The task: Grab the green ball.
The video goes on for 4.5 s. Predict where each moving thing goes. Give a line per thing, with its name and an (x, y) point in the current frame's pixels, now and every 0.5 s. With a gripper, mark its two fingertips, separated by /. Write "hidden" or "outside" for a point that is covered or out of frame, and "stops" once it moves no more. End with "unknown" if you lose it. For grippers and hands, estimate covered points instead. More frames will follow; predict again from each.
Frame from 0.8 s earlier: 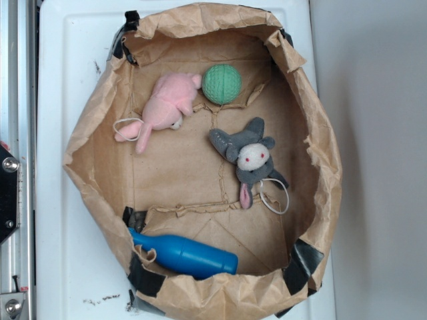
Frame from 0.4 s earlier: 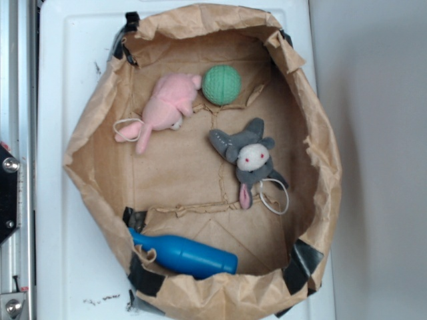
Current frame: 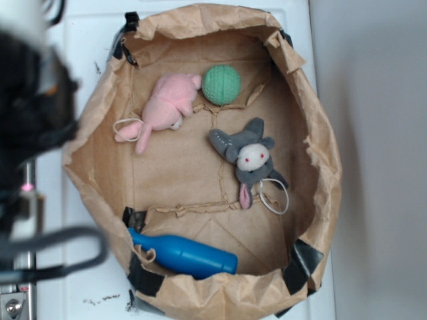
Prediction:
gray plush donkey: (248, 157) (248, 157) (248, 157) (248, 157) (248, 157) (248, 157) (248, 157) (246, 155) (242, 151) (242, 152)
robot gripper: outside outside (151, 89)/(213, 106) (171, 95)/(227, 111) (186, 94)/(238, 110) (193, 85)/(244, 101) (199, 76)/(250, 91) (203, 74)/(249, 88) (203, 77)/(243, 90) (200, 76)/(236, 90)

